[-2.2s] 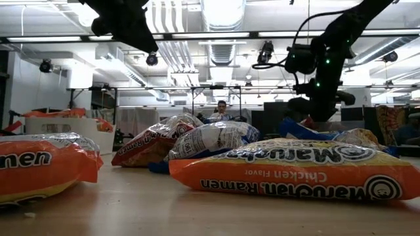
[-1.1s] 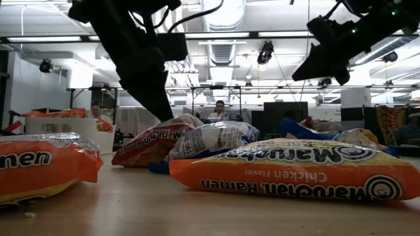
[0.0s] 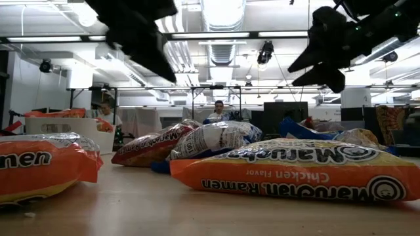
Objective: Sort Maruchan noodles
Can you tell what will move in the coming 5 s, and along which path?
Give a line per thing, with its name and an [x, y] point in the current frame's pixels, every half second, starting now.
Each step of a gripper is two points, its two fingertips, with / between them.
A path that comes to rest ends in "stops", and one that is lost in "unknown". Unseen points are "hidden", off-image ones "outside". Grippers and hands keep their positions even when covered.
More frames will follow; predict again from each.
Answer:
dark red beef ramen packet: [158, 144] [158, 144] [167, 141] [167, 142] [164, 144] [170, 134] [175, 123] [179, 116] [179, 113] [181, 108] [213, 90]
robot's left gripper: [173, 80]/[173, 80] [142, 127]/[142, 127] [163, 134]/[163, 134] [150, 109]/[150, 109] [151, 113]/[149, 111] [150, 144]/[149, 150] [156, 136]/[156, 136] [163, 104]/[163, 104] [169, 101]/[169, 101] [173, 97]/[173, 96] [172, 84]/[175, 77]
robot's right gripper: [289, 70]/[292, 82] [249, 80]/[256, 95] [218, 103]/[225, 119] [184, 107]/[187, 109] [165, 149]/[171, 145] [169, 144]/[169, 143] [168, 111]/[169, 112] [195, 58]/[195, 66] [202, 107]/[204, 110] [180, 112]/[183, 112] [199, 103]/[199, 103]

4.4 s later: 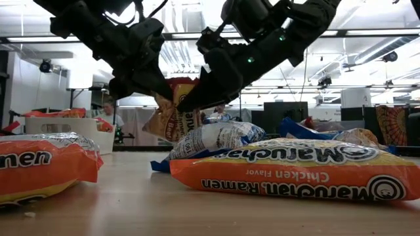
dark red beef ramen packet: [175, 111] [207, 94] [240, 84] [275, 105] [303, 123] [308, 126] [311, 129] stops
robot's left gripper: [173, 97]/[173, 97] [172, 92]/[175, 86] [169, 59]/[173, 54] [168, 61]/[173, 57] [168, 61]/[174, 56] [169, 60]/[174, 55] [170, 58]/[175, 53] [169, 58]/[175, 53] [169, 59]/[175, 53] [192, 74]/[194, 66] [239, 104]/[243, 94]
robot's right gripper: [179, 111]/[183, 111] [192, 108]/[192, 108] [257, 75]/[257, 76] [298, 105]/[298, 105] [312, 112]/[316, 112] [294, 108]/[297, 109] [293, 128]/[293, 128] [285, 118]/[285, 118] [286, 131]/[286, 131] [284, 87]/[284, 87] [292, 70]/[292, 70]

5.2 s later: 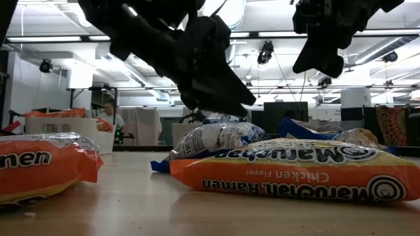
blue and white ramen packet: [213, 145] [210, 122] [207, 99] [205, 75] [199, 92] [194, 109] [190, 123] [189, 127] stops
blue and yellow ramen packet: [336, 142] [336, 142] [336, 142] [336, 142] [336, 142] [336, 142] [336, 142] [336, 142] [336, 142] [332, 142] [320, 137]
orange chicken ramen packet: [301, 170] [307, 172] [312, 173] [318, 174] stops
robot's left gripper: [244, 113]/[250, 102] [232, 151]/[236, 145] [230, 137]/[230, 137] [218, 64]/[218, 64] [192, 98]/[192, 98] [195, 103]/[200, 103] [184, 112]/[188, 113] [189, 126]/[190, 127] [200, 88]/[202, 89] [195, 62]/[196, 61] [198, 56]/[199, 54]
robot's right gripper: [295, 70]/[295, 70] [289, 94]/[289, 94] [284, 113]/[284, 113] [282, 72]/[282, 72] [282, 76]/[282, 76] [281, 82]/[281, 82] [281, 82]/[281, 82] [282, 84]/[282, 84] [302, 91]/[303, 95] [345, 121]/[344, 138] [321, 163]/[320, 175]

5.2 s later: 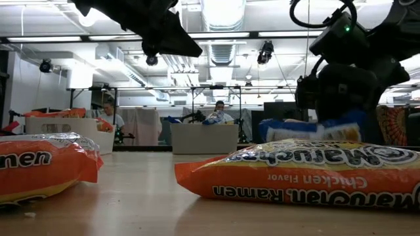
blue and yellow ramen packet: [314, 134] [266, 98] [213, 74] [196, 100] [196, 110] [196, 119] [198, 125] stops
orange chicken ramen packet: [318, 174] [318, 174] [318, 174] [318, 174] [318, 174] [318, 174] [318, 174] [318, 174] [318, 174] [311, 174] [290, 171]
robot's left gripper: [198, 53]/[199, 52] [181, 16]/[182, 14] [177, 5]/[178, 3] [171, 1]/outside [171, 6]/[172, 3] [172, 10]/[173, 8] [172, 11]/[173, 9] [164, 34]/[165, 31] [190, 46]/[191, 44] [198, 31]/[198, 28] [199, 29]/[199, 26]
robot's right gripper: [311, 163]/[311, 167] [265, 76]/[265, 77] [215, 56]/[215, 57] [192, 100]/[193, 101] [203, 105]/[210, 105] [194, 97]/[196, 98] [194, 119]/[194, 119] [231, 47]/[231, 47] [294, 31]/[294, 31] [382, 127]/[382, 127] [286, 171]/[286, 171]

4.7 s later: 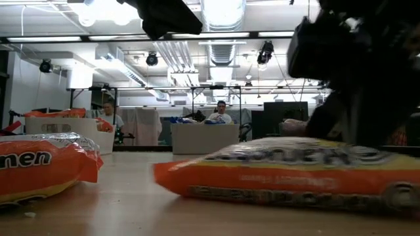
orange chicken ramen packet: [299, 174] [284, 168] [269, 162] [261, 156] [257, 151] [243, 149] [236, 147] [194, 104] [131, 87] [83, 110] [81, 114]
robot's left gripper: [198, 30]/[198, 27] [199, 30]/[199, 27] [193, 56]/[195, 49] [188, 71]/[192, 56] [213, 118]/[226, 101] [215, 154]/[233, 140] [229, 149]/[234, 146] [214, 93]/[214, 93] [129, 60]/[129, 60] [81, 94]/[81, 94] [96, 106]/[96, 106]
robot's right gripper: [359, 163]/[359, 163] [245, 160]/[245, 160] [265, 123]/[265, 123] [283, 168]/[283, 168] [279, 181]/[279, 181] [262, 169]/[262, 169] [258, 164]/[258, 164] [254, 72]/[254, 72] [258, 30]/[258, 30] [255, 43]/[255, 43] [255, 52]/[255, 52]

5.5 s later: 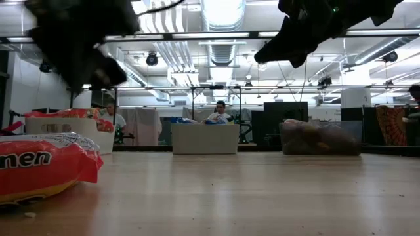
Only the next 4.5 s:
orange chicken ramen packet: [30, 168] [39, 169] [106, 162] [147, 156] [147, 155] [148, 154] [141, 147] [121, 134] [102, 121] [91, 113]
robot's left gripper: [81, 91]/[81, 91] [39, 150]/[39, 150] [136, 107]/[136, 107] [173, 112]/[167, 111] [176, 139]/[165, 145] [162, 169]/[154, 175] [151, 134]/[151, 134] [113, 67]/[113, 67] [95, 97]/[96, 99] [86, 111]/[86, 115]
robot's right gripper: [255, 58]/[255, 58] [255, 58]/[255, 58] [256, 59]/[256, 59] [256, 60]/[256, 60] [256, 60]/[256, 60] [256, 60]/[256, 60] [257, 62]/[257, 62] [260, 67]/[260, 67] stops

